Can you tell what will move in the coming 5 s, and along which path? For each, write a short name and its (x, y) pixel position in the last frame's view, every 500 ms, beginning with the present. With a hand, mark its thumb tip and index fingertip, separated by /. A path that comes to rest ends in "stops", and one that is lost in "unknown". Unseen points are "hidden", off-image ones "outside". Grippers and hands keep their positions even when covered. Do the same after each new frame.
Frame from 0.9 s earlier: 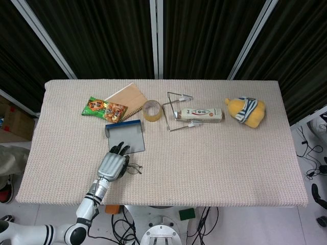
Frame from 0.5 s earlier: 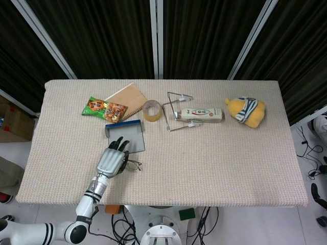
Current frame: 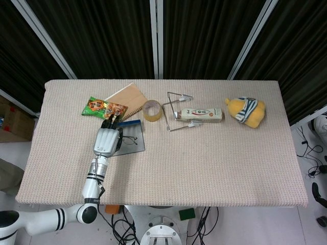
thin-framed eyeglasses: (123, 139) (123, 136) (124, 133) (124, 133) (124, 133) (123, 132) (121, 129) stops
left robot hand: (121, 129)/(120, 116) (122, 126)/(118, 113) (123, 125)/(120, 110) (124, 127)/(121, 108) (121, 131)/(118, 115) (123, 139)/(118, 119) (123, 138)/(118, 115) (129, 147)/(123, 123) (130, 156)/(123, 131) (130, 156)/(123, 132) (126, 154)/(122, 131)

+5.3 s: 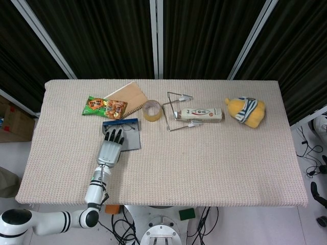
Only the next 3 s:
thin-framed eyeglasses: (120, 127) (120, 129) (120, 141) (120, 152) hidden hidden hidden
blue folding glasses case: (122, 135) (121, 134) (120, 142) (119, 151) (118, 152) stops
left robot hand: (121, 150)/(122, 130) (120, 143)/(121, 125) (115, 141)/(114, 124) (112, 139)/(112, 123) (119, 135)/(120, 121) (115, 142)/(119, 124) (106, 148)/(106, 119)

